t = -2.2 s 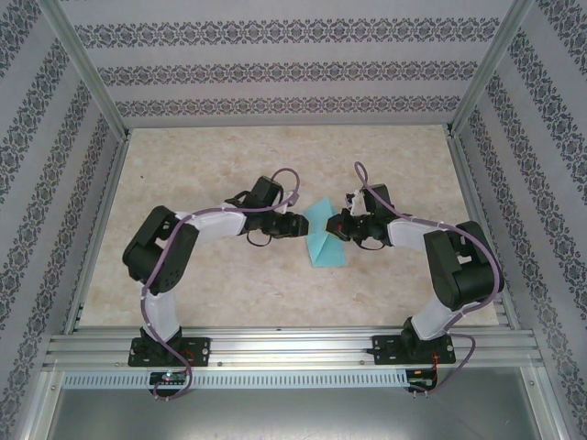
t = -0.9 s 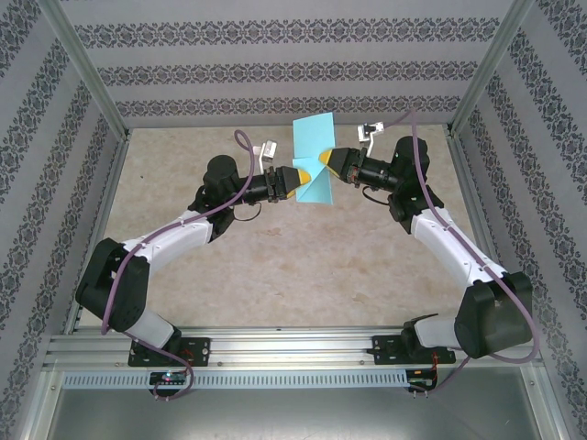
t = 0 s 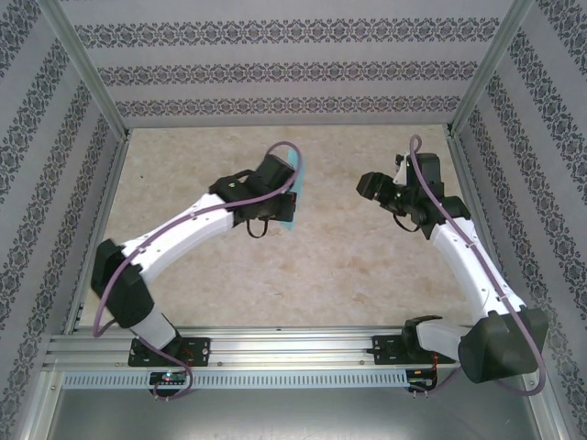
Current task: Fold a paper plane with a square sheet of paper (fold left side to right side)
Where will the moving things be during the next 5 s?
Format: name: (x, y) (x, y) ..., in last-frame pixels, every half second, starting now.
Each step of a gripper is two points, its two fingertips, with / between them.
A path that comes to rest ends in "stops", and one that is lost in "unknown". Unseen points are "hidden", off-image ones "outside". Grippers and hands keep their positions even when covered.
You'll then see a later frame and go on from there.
light blue paper sheet: (291, 188) (281, 234) (287, 235) stops
robot's left gripper: (286, 208)/(288, 208) (276, 229)/(280, 232) (294, 240)/(310, 248) (266, 218)/(290, 217) (271, 236)/(287, 228) (278, 234)/(285, 230) (280, 234)/(283, 233) (281, 235)/(282, 234) (281, 235)/(282, 234) (273, 236)/(283, 230) (271, 217)/(278, 212)
robot's right gripper: (359, 185)/(378, 195) (379, 199)/(404, 212) (378, 206)/(403, 220) (342, 209)/(361, 219) (325, 214)/(344, 222) (314, 225)/(333, 225) (279, 274)/(293, 252) (277, 276)/(285, 254) (277, 264)/(281, 254) (280, 262)/(280, 262) (282, 261)/(282, 260)

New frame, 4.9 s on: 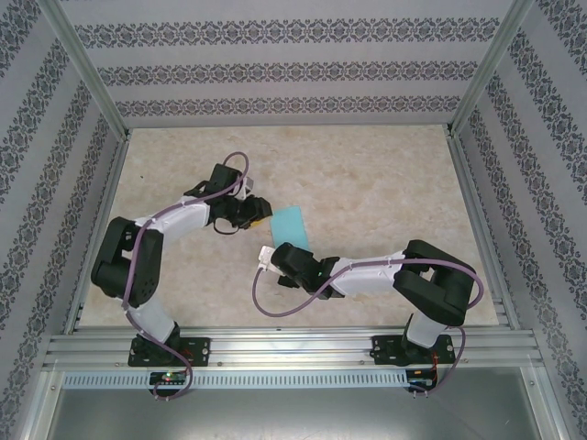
robot's left gripper: (263, 220)/(271, 215) (287, 215)/(294, 212) (287, 222)/(294, 220) (287, 223)/(294, 220) (287, 223)/(294, 220) (287, 223)/(294, 220) (287, 223)/(294, 220) (287, 223)/(294, 220) (287, 223)/(293, 220) (287, 222)/(296, 219) (282, 213)/(293, 209)
robot's right gripper: (282, 261)/(282, 261) (282, 262)/(282, 262) (281, 256)/(281, 256) (289, 243)/(289, 243) (293, 242)/(293, 242) (297, 245)/(297, 245) stops

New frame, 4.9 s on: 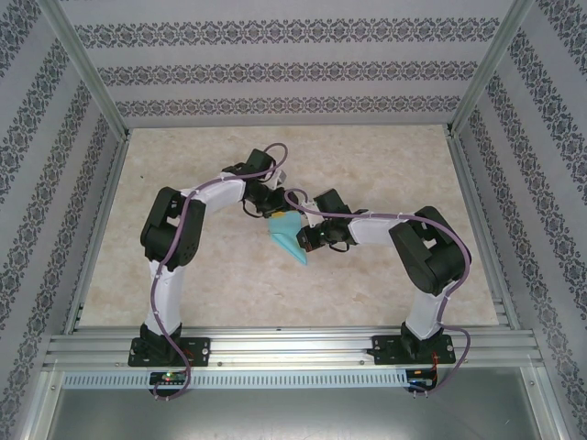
robot's left gripper: (283, 214)/(296, 210) (284, 221)/(290, 218) (285, 237)/(291, 235) stops
robot's right gripper: (298, 242)/(298, 242) (298, 242)/(298, 242) (297, 242)/(298, 242) (297, 242)/(297, 242) (303, 235)/(309, 233) (293, 251)/(298, 249) (292, 261)/(297, 259) (293, 263)/(299, 261) (294, 264)/(298, 263) (289, 253)/(294, 252) (290, 259)/(294, 258)

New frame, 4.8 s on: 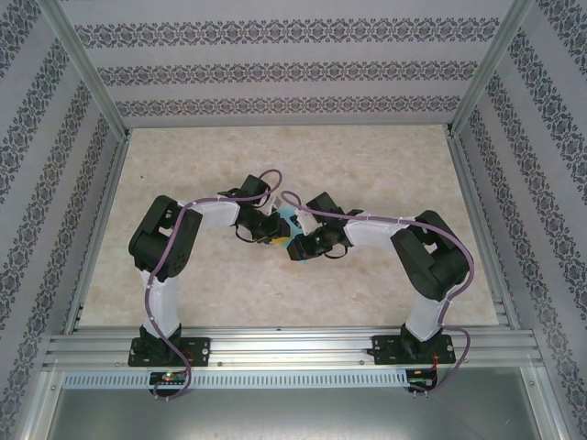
robot's left gripper: (284, 240)/(289, 238) (284, 240)/(289, 238) (284, 240)/(289, 238) (284, 240)/(289, 238) (284, 240)/(289, 238) (284, 231)/(289, 229) (294, 247)/(297, 246) (294, 250)/(297, 248) (292, 248)/(296, 246) (268, 230)/(275, 227) (255, 224)/(265, 219)
robot's right gripper: (288, 257)/(293, 256) (291, 262)/(296, 261) (295, 266)/(299, 266) (298, 261)/(301, 260) stops

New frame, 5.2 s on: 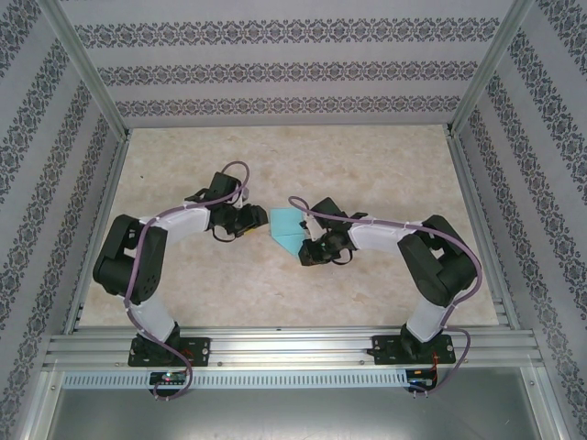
robot's left gripper: (255, 229)/(266, 223) (264, 238)/(277, 229) (274, 239)/(285, 231) (280, 235)/(283, 232) (284, 230)/(286, 229) (284, 231)/(286, 229) (283, 232)/(286, 229) (274, 234)/(285, 227) (269, 225)/(281, 216) (277, 233)/(286, 226) (283, 228)/(285, 227)
robot's right gripper: (301, 262)/(304, 262) (299, 249)/(303, 248) (296, 246)/(300, 246) (299, 245)/(307, 244) (293, 257)/(303, 252) (295, 256)/(304, 251) (297, 257)/(302, 254) (296, 256)/(299, 254) (296, 256)/(299, 254) (296, 256)/(300, 254) (302, 251)/(309, 247)

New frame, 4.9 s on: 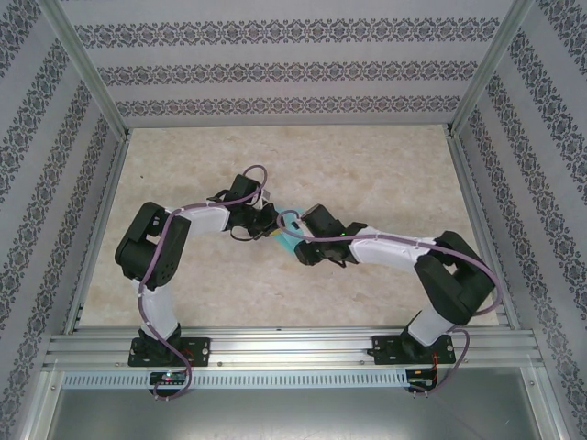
light blue paper sheet: (290, 230) (294, 225) (294, 223) (291, 223) (289, 224) (286, 225) (286, 225) (286, 225) (286, 225) (284, 226) (277, 232)
robot's left gripper: (283, 229)/(285, 227) (289, 215)/(291, 214) (286, 222)/(288, 220) (283, 227)/(286, 225) (281, 227)/(286, 223) (263, 229)/(276, 221) (292, 238)/(296, 237) (297, 239)/(300, 237) (297, 243)/(299, 241) (294, 242)/(297, 241) (286, 244)/(289, 243)
robot's right gripper: (300, 253)/(307, 249) (304, 240)/(311, 238) (297, 247)/(301, 247) stops

